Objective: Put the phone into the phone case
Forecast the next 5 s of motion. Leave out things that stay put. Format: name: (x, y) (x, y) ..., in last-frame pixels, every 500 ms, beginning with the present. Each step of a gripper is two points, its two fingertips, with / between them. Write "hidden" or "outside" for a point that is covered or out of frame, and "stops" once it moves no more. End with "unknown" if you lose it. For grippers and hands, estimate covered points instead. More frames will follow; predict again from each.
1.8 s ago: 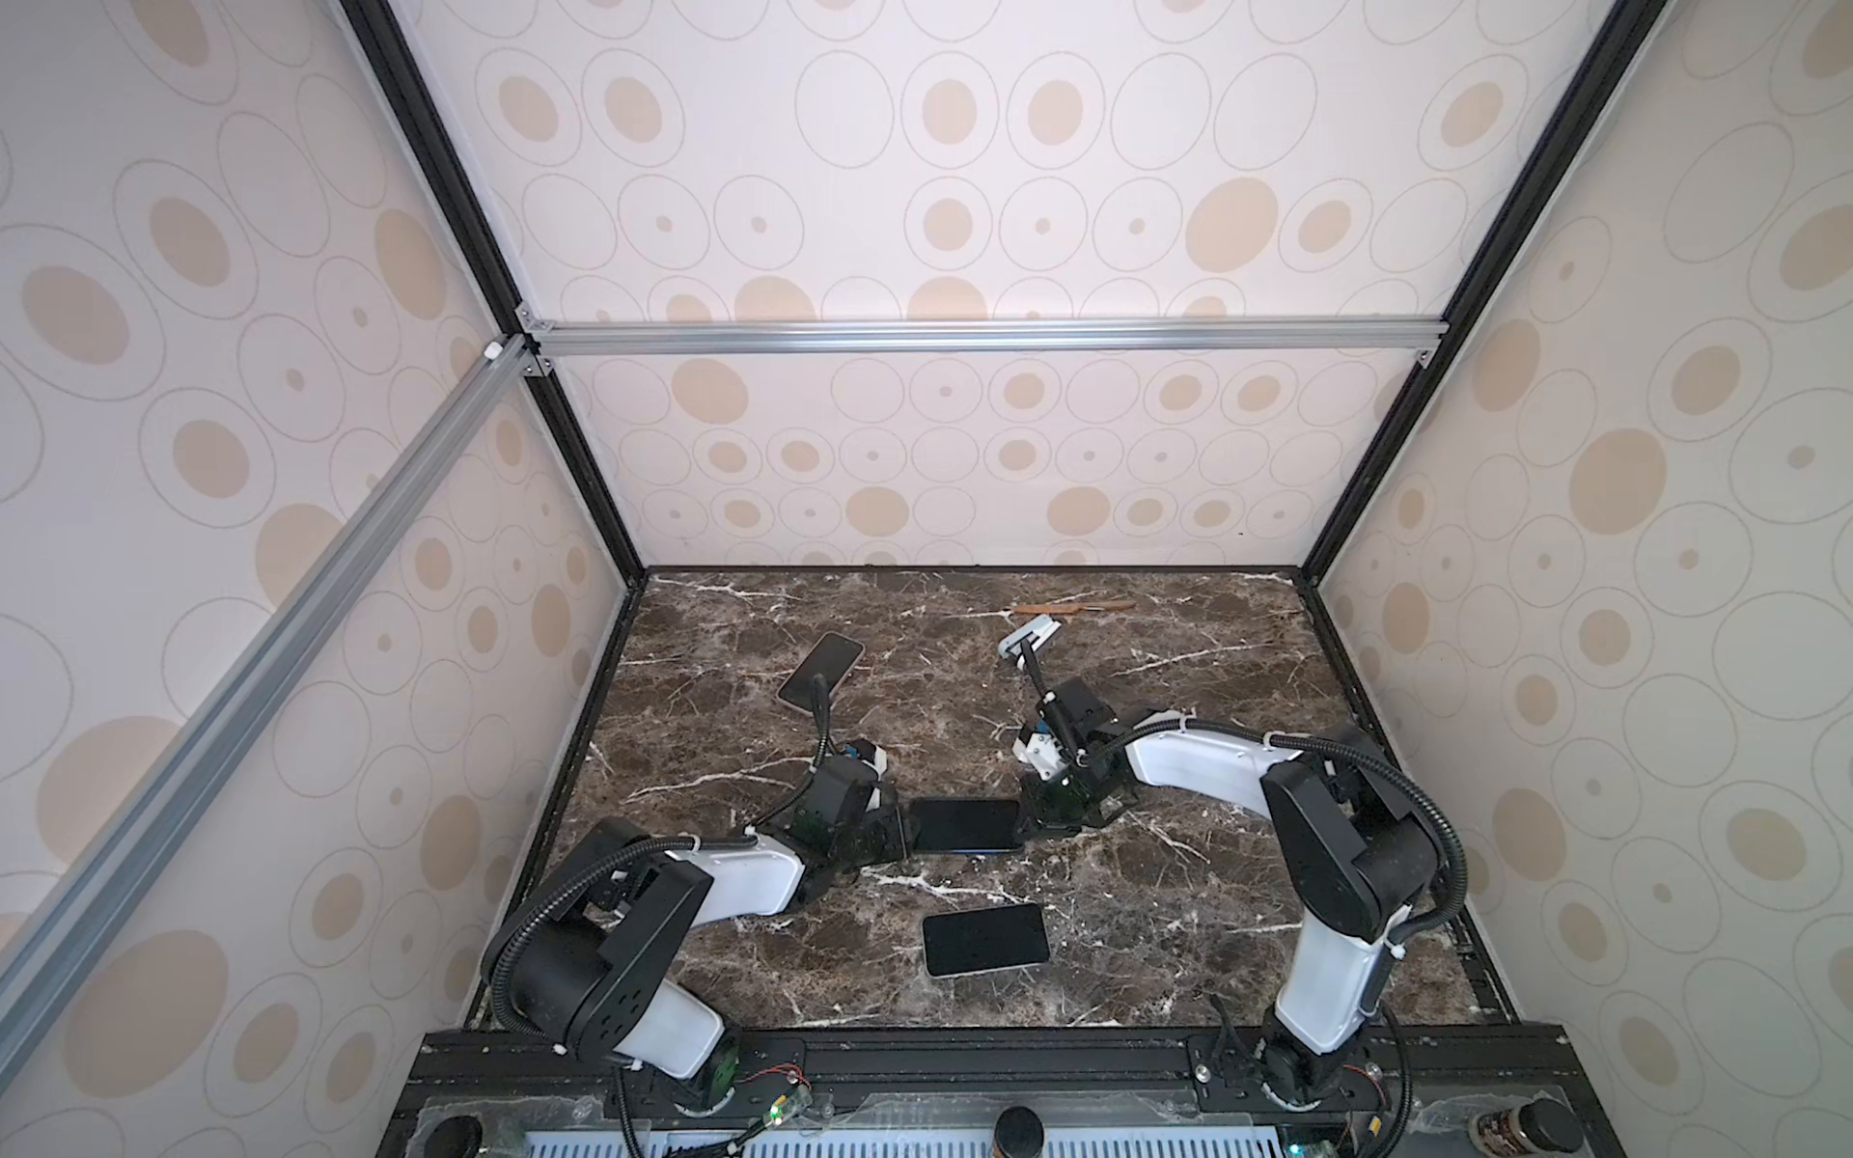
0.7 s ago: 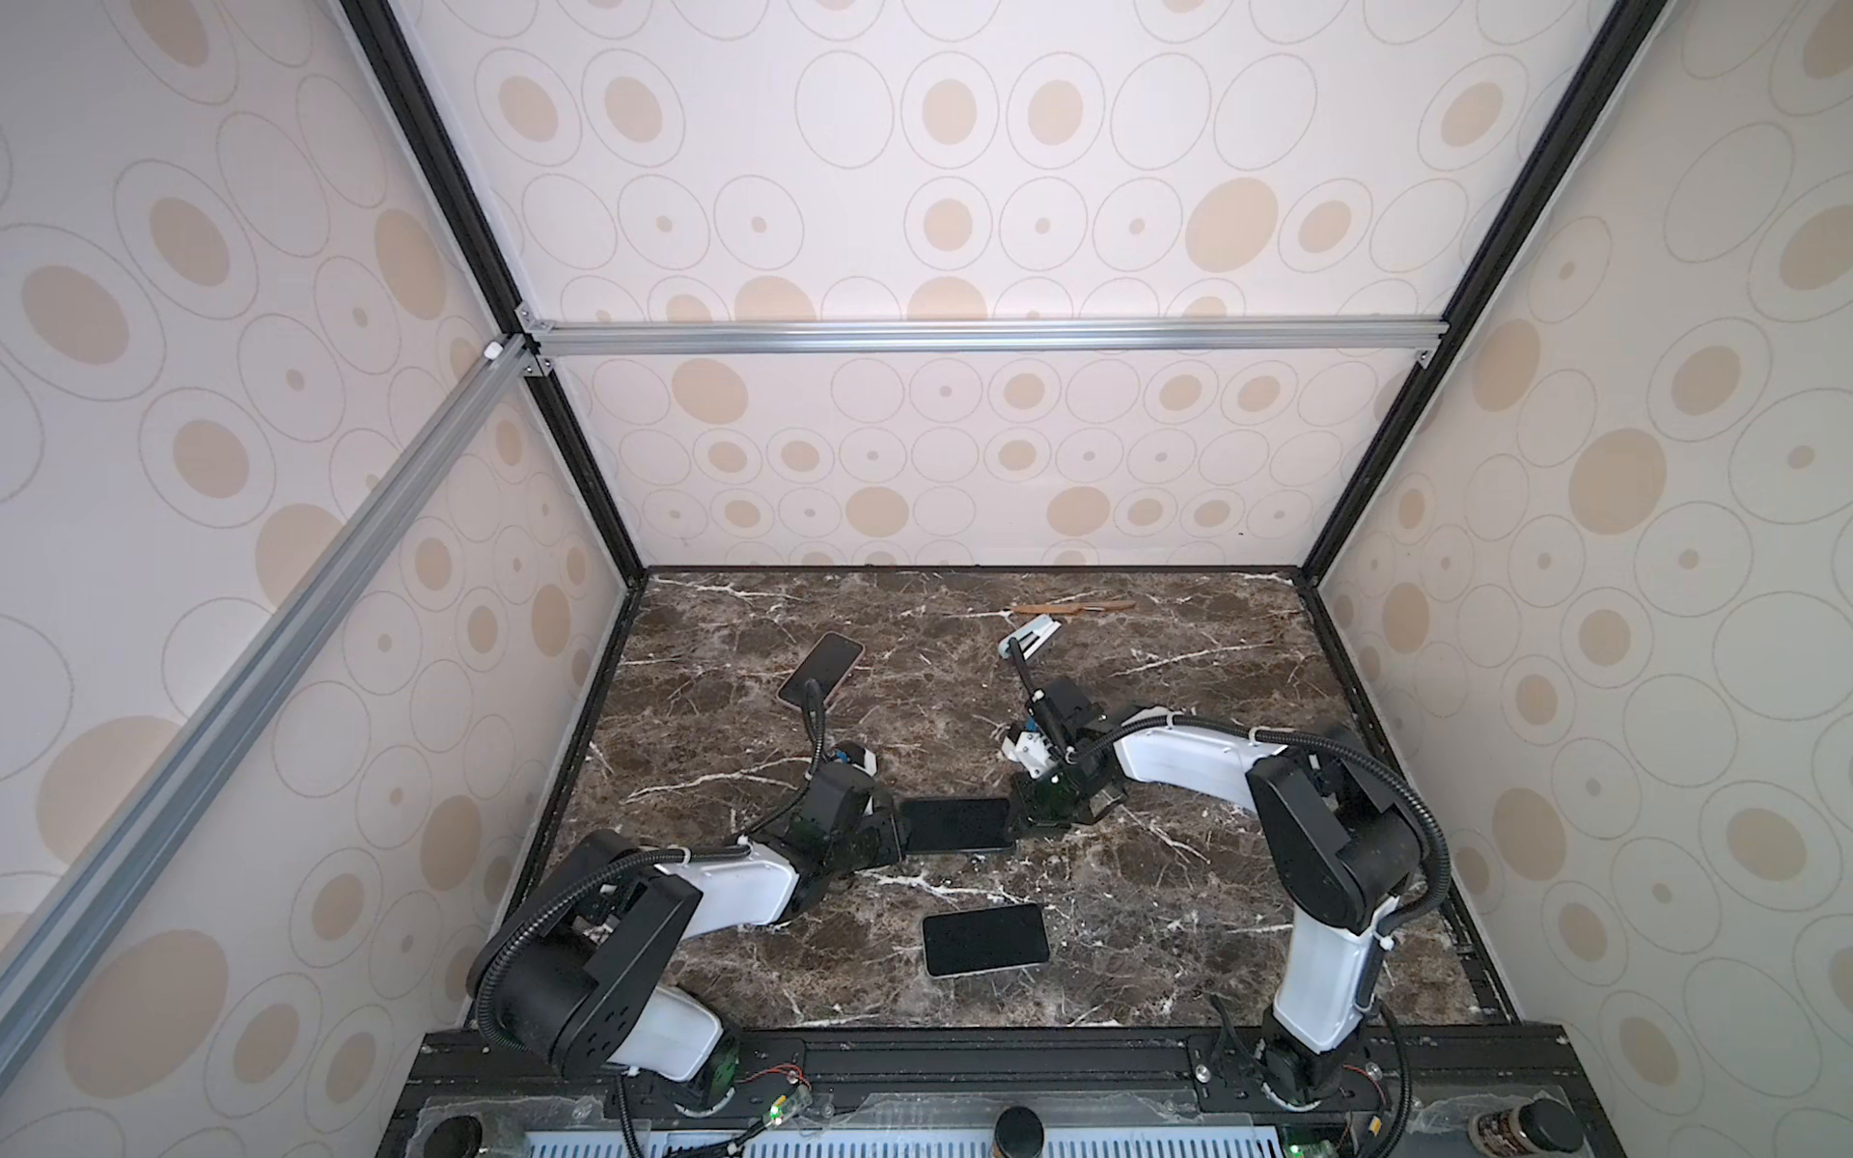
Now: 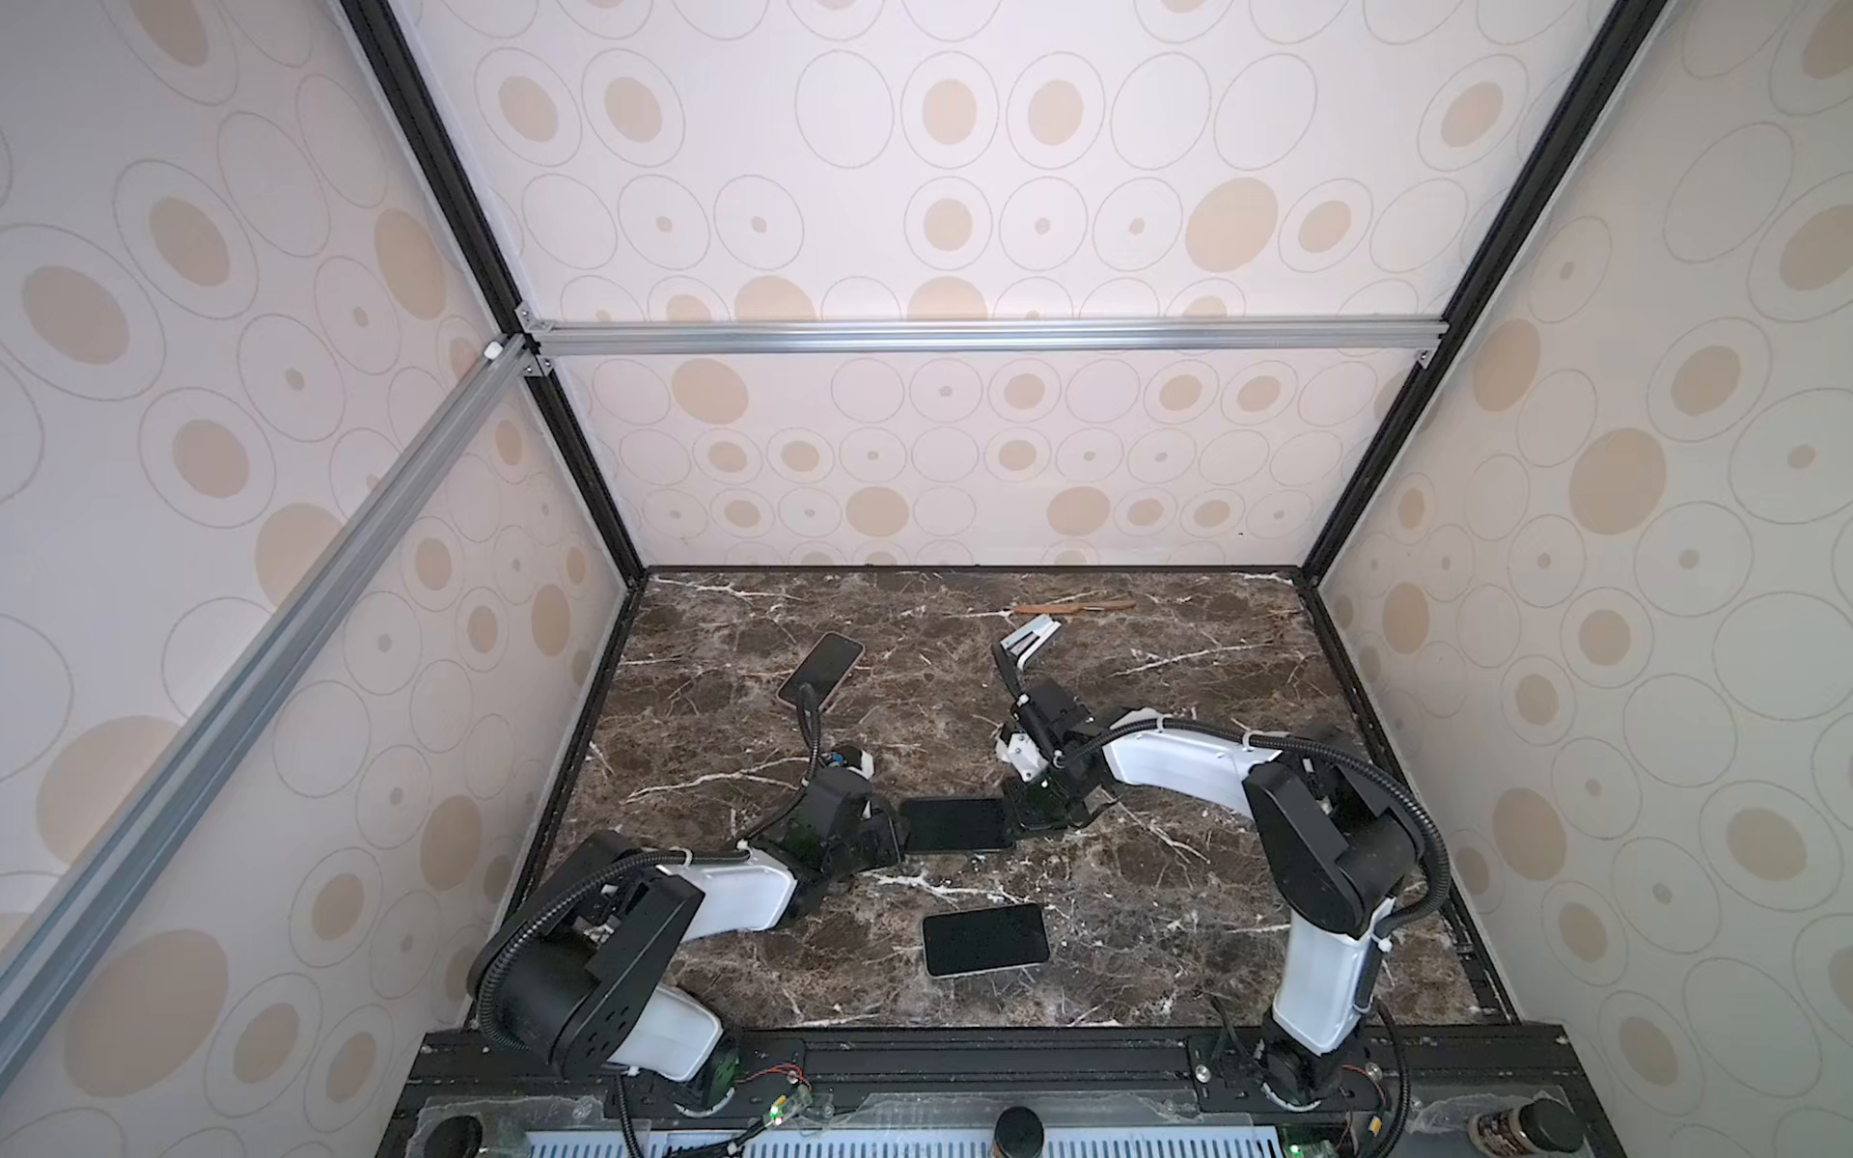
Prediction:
robot's left gripper: (907, 832)/(913, 830) (900, 834)/(907, 832) (875, 828)/(885, 825) (887, 835)/(898, 833) (896, 820)/(908, 817) (902, 828)/(914, 826) (908, 830)/(918, 828) (909, 829)/(917, 827) (908, 827)/(916, 825) (900, 828)/(911, 825) (892, 776)/(907, 772)
robot's right gripper: (1011, 846)/(1016, 846) (1007, 841)/(1019, 837) (1019, 848)/(1044, 839) (1037, 854)/(1053, 850) (1028, 837)/(1037, 835) (1014, 831)/(1020, 830) (1013, 830)/(1016, 830) (1015, 837)/(1017, 837) (1014, 838)/(1016, 838) (1011, 834)/(1021, 832) (1018, 771)/(1027, 770)

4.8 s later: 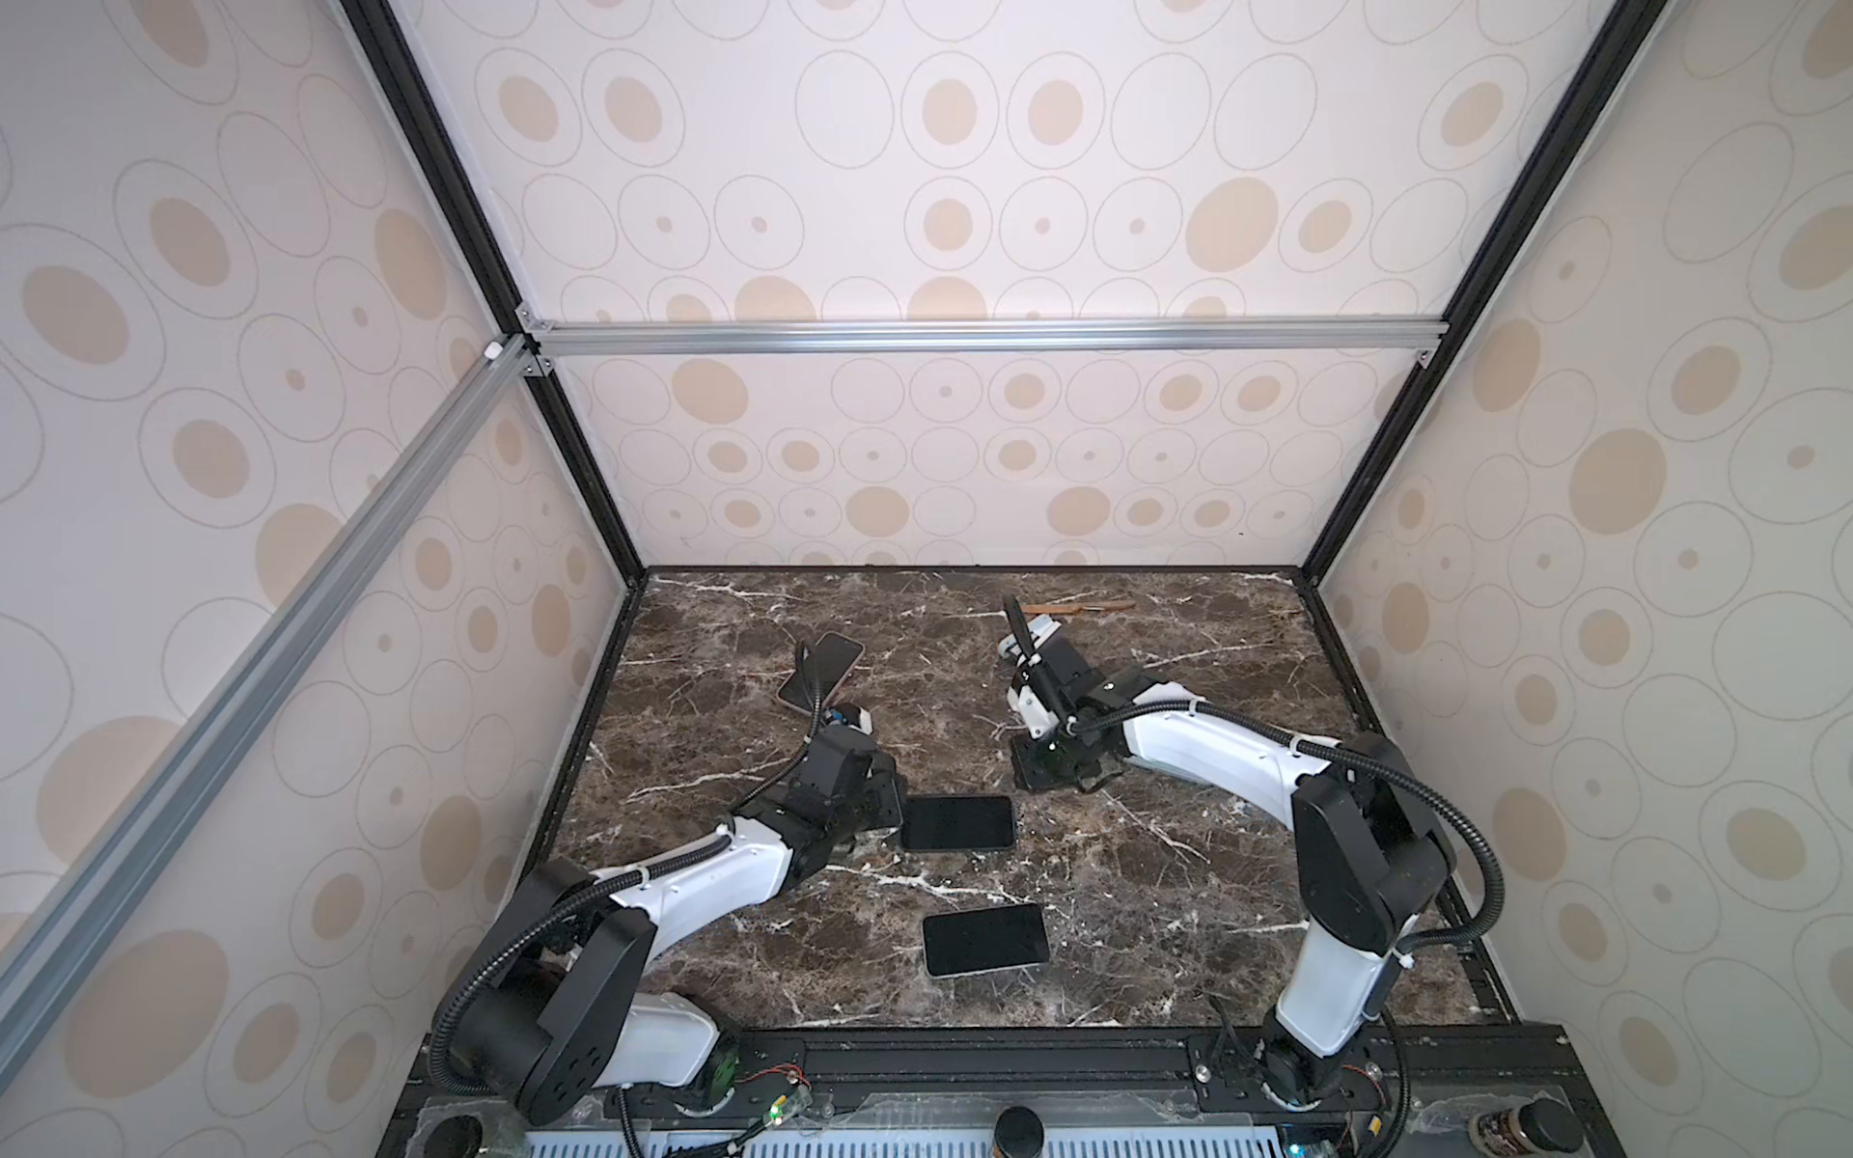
black phone in dark case: (958, 822) (958, 822) (958, 822) (958, 822) (958, 822) (958, 822) (955, 822) (955, 822) (955, 822) (955, 822) (953, 738)
robot's left gripper: (892, 788)/(907, 784) (897, 793)/(911, 790) (901, 805)/(912, 802) (903, 805)/(912, 803) (903, 806)/(912, 804) (903, 808)/(913, 805) (896, 805)/(906, 802) (809, 689)/(849, 689) (766, 724)/(820, 730) stops
robot's right gripper: (1018, 785)/(1029, 783) (1012, 794)/(1019, 793) (1007, 803)/(1012, 803) (1008, 804)/(1012, 803) (1009, 811)/(1013, 811) (1006, 811)/(1010, 810) (1001, 803)/(1011, 800) (951, 806)/(989, 757) (956, 861)/(967, 797) (959, 852)/(967, 798) (934, 757)/(969, 732)

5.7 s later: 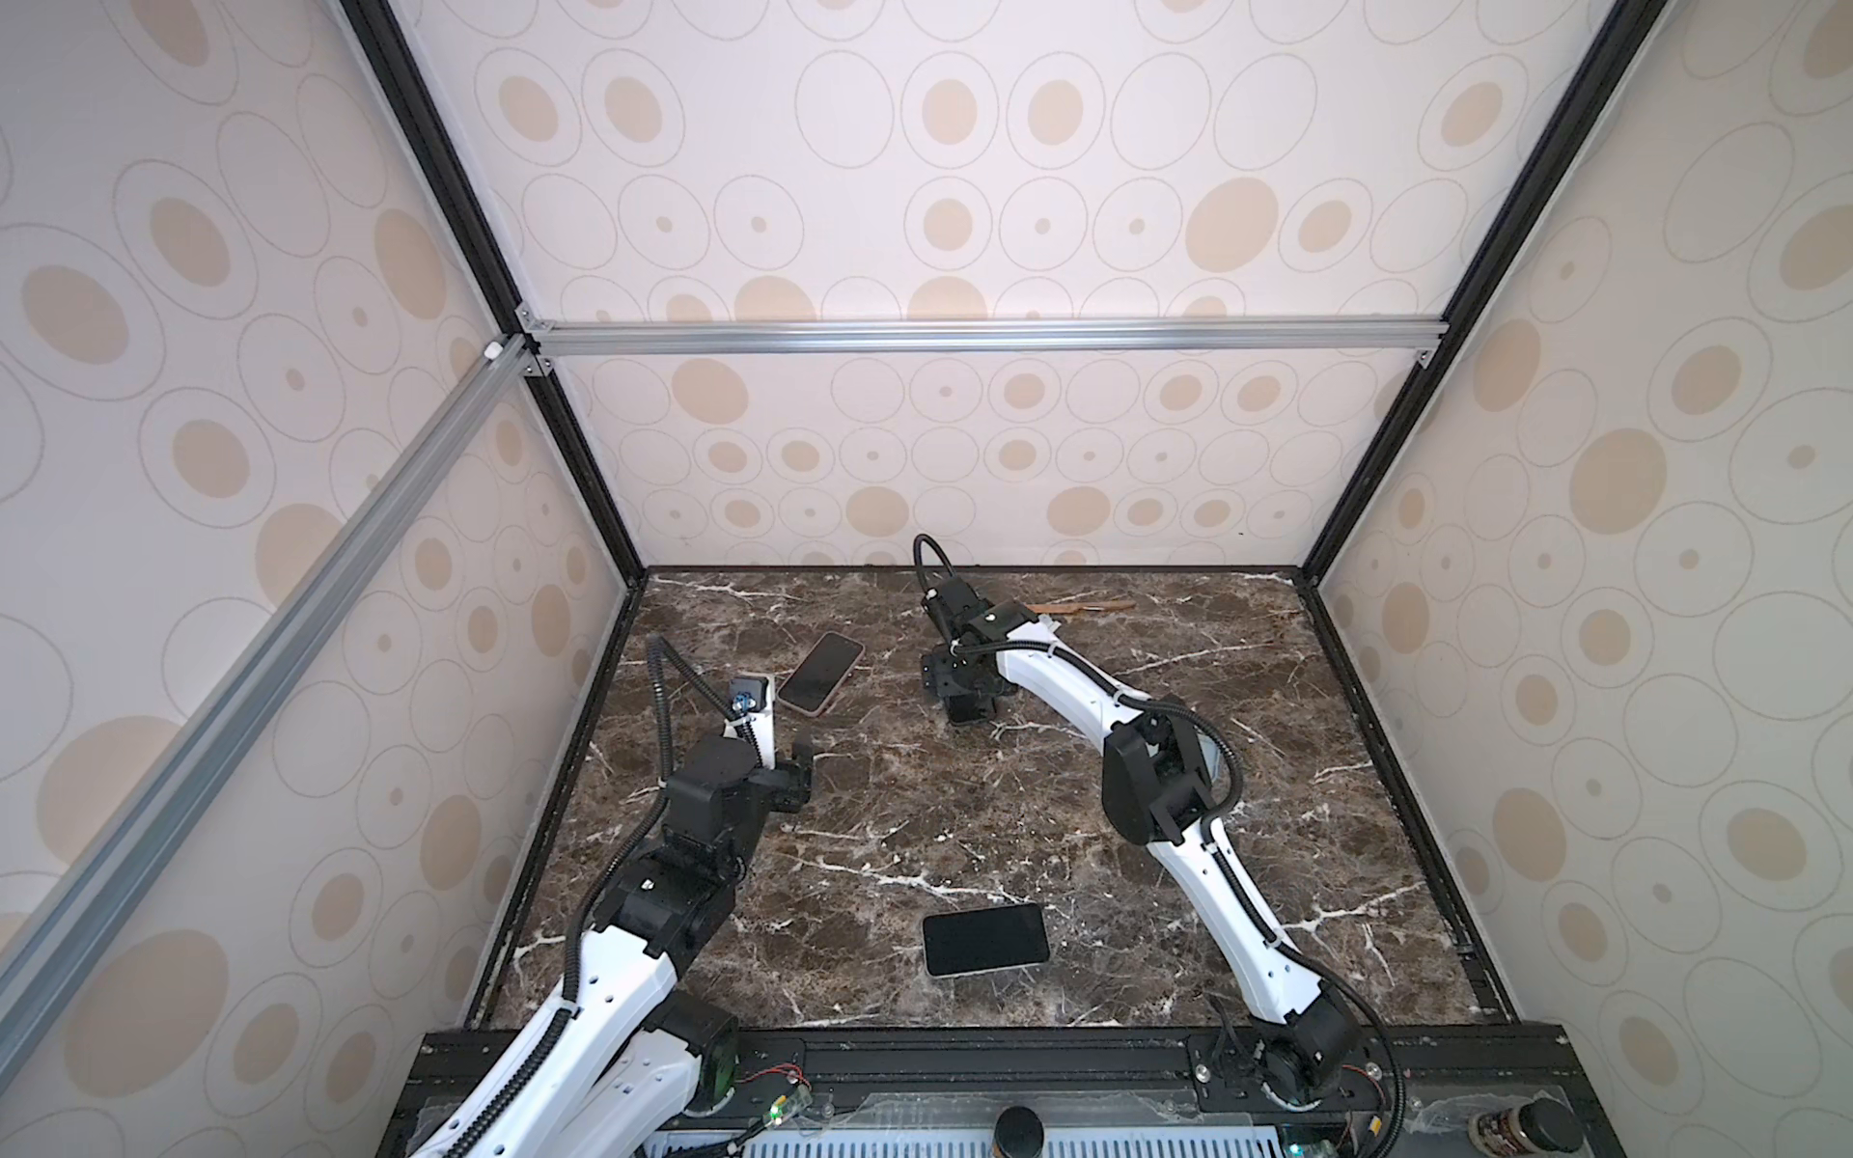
black phone with silver edge: (984, 938) (984, 938) (984, 938) (984, 938) (984, 938) (984, 938) (986, 929) (990, 912) (994, 892) (994, 875) (988, 862)
robot's left gripper: (748, 722)/(805, 726) (753, 724)/(805, 727) (825, 721)/(872, 738) (831, 746)/(882, 794) (840, 748)/(889, 800) (837, 747)/(886, 797) (815, 738)/(869, 779) (819, 713)/(876, 741) (852, 755)/(901, 757) (891, 802)/(931, 798) (908, 814)/(943, 810)
robot's right gripper: (933, 690)/(986, 686) (962, 659)/(1020, 648) (998, 821)/(1040, 777) (1007, 972)/(991, 890) (1000, 979)/(977, 900) (1012, 981)/(993, 909) (1001, 958)/(993, 902) (1008, 941)/(1008, 886) (1007, 913)/(1015, 860) (1000, 902)/(1011, 850) (995, 888)/(1008, 837)

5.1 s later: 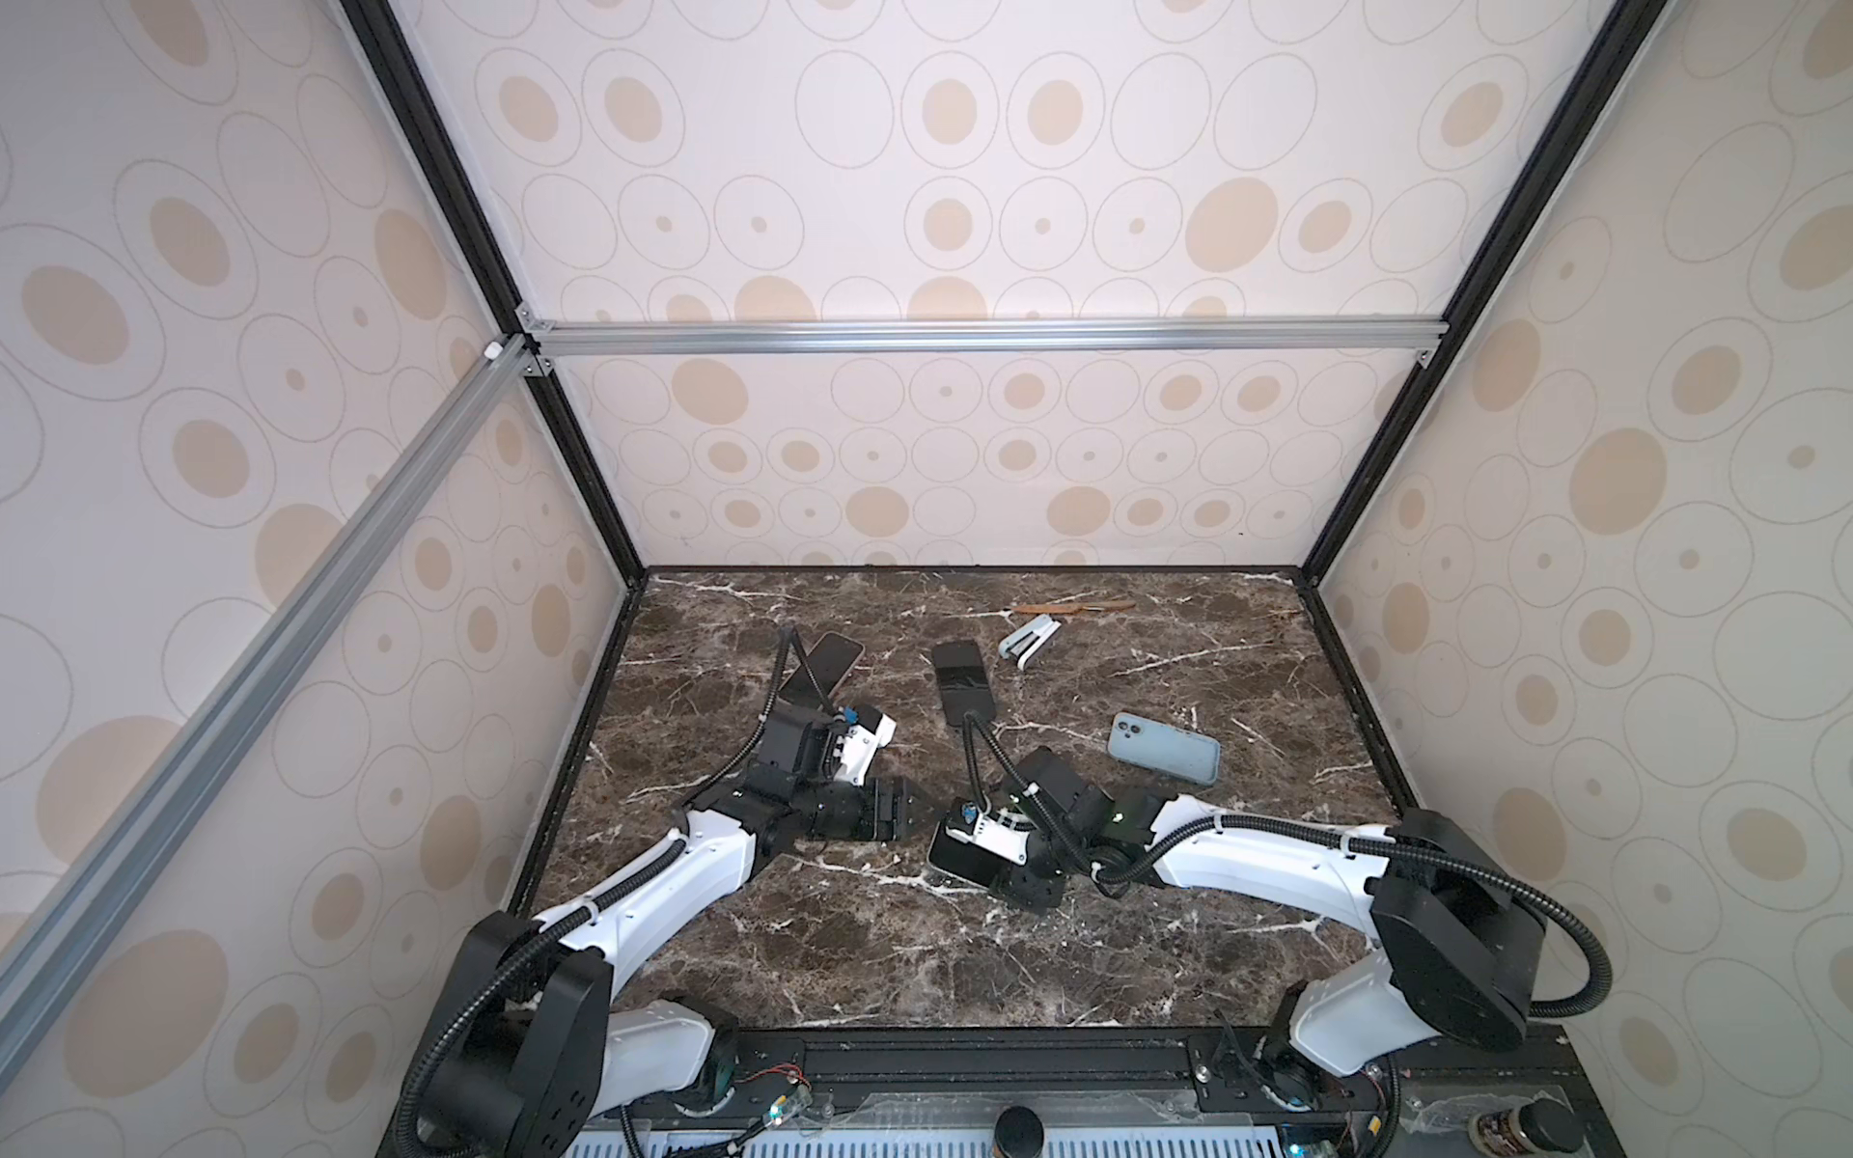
black phone with silver edge: (987, 860) (986, 850) (982, 840) (973, 834) (977, 766) (988, 699) (997, 683) (1006, 684) (1113, 677) (1222, 713) (1261, 739)
robot's left gripper: (911, 816)/(945, 812) (920, 823)/(952, 817) (928, 834)/(951, 829) (945, 832)/(945, 832) (944, 785)/(945, 785) (947, 696)/(948, 697) (947, 694)/(947, 695) (952, 702)/(952, 704) (979, 616)/(1006, 619) (1100, 695)/(1130, 702) (1112, 721)/(1140, 730)
robot's right gripper: (995, 888)/(1008, 837) (994, 878)/(1010, 828) (989, 873)/(1005, 822) (976, 869)/(991, 816) (966, 813)/(1002, 743) (1076, 697)/(1096, 666) (1051, 707)/(1046, 685) (1033, 700)/(1033, 698) (1136, 670)/(1139, 670) (1247, 734)/(1251, 734) (1273, 757)/(1277, 757)

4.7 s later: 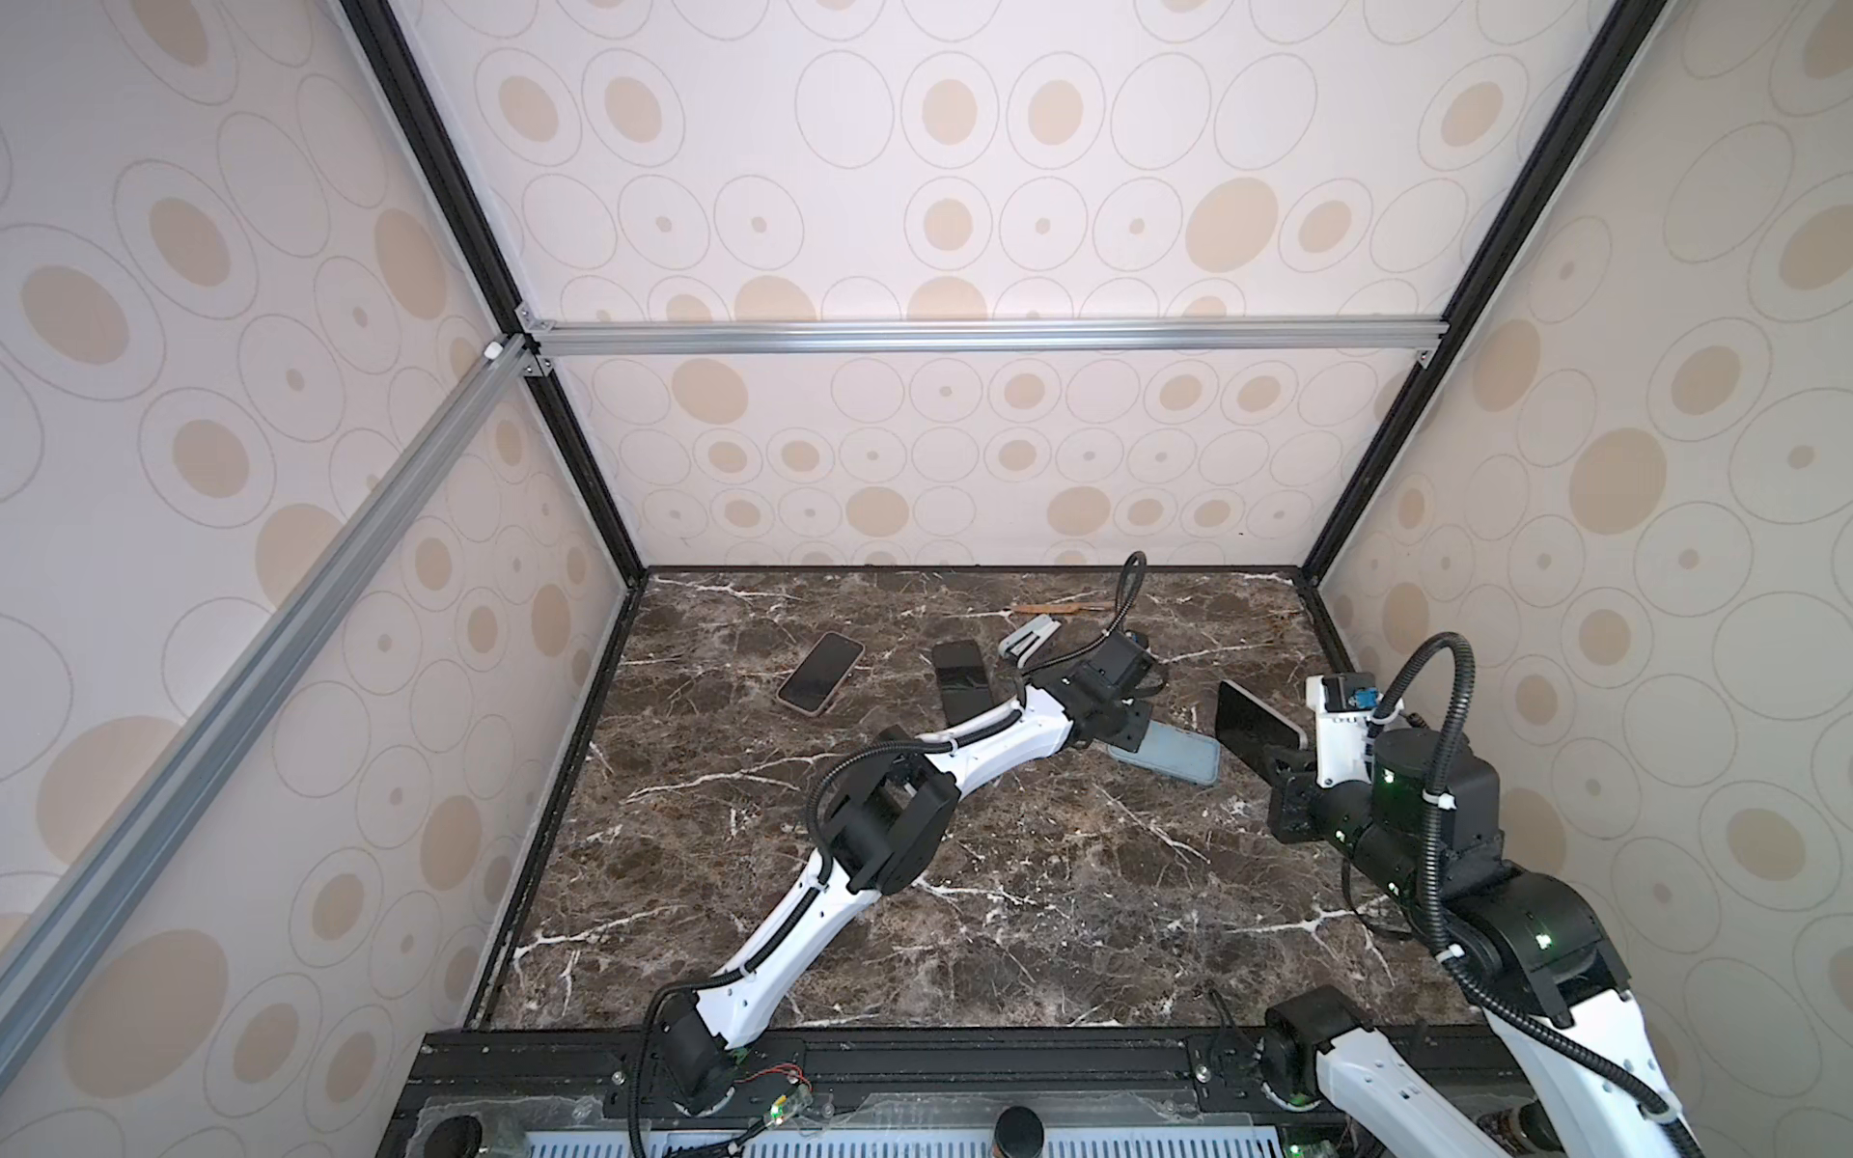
black phone with silver edge: (1259, 732) (1262, 744) (1289, 734) (1245, 736) (1177, 743) (1129, 759) (1098, 807) (1096, 823) stops
light blue phone case: (1164, 750) (1164, 750) (1164, 750) (1130, 770) (1038, 829) (1033, 831) (1031, 831) (1031, 831) (1040, 837) (1052, 844) (1055, 844)
robot's left gripper: (1116, 710)/(1146, 719) (1110, 727)/(1136, 736) (1113, 730)/(1127, 735) (1088, 743)/(1088, 743) (976, 821)/(985, 822) (977, 791)/(1006, 794) (958, 731)/(985, 733) (935, 782)/(960, 783) (984, 835)/(1000, 836) (997, 843)/(1014, 845) (1003, 840)/(1019, 841)
robot's right gripper: (1269, 748)/(1273, 747) (1274, 759)/(1278, 759) (1309, 750)/(1313, 750) (1254, 744)/(1258, 744) (1185, 748)/(1188, 748) (1144, 757)/(1147, 757) (1099, 816)/(1102, 816) (1104, 827)/(1106, 827) stops

